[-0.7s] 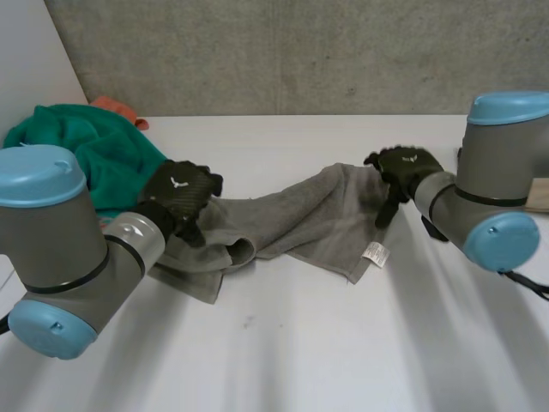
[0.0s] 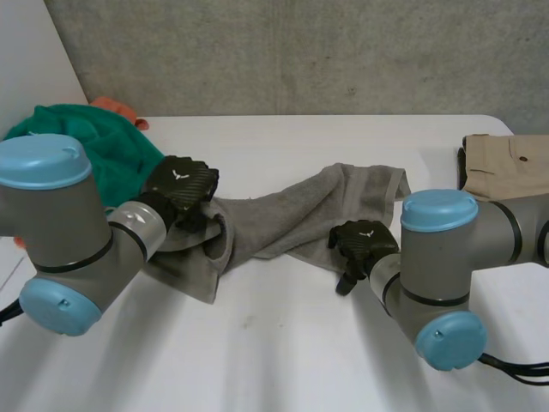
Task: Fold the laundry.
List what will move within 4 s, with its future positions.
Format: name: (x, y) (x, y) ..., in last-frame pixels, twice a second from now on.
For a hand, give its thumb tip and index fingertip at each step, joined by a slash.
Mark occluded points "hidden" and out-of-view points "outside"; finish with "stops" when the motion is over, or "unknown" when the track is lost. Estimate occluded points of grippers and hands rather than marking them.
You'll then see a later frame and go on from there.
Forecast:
gray towel: (274, 227) (263, 230) (256, 231) (266, 221) (275, 211) (283, 203) (285, 199) (295, 223) (307, 266)
left black-gloved robot hand: (199, 225)/(210, 196) (179, 211)/(189, 187) (163, 202)/(173, 182) (164, 216)/(174, 197) (165, 231)/(175, 212) (169, 245)/(180, 221) (164, 248)/(174, 210) (131, 272)/(148, 239) (113, 323)/(148, 290)
right black-gloved robot hand: (341, 292)/(332, 247) (375, 238)/(364, 207) (403, 198)/(392, 177) (412, 211)/(401, 191) (422, 225)/(410, 204) (431, 235)/(419, 215) (441, 233)/(432, 214) (472, 259)/(455, 240) (511, 304)/(480, 280)

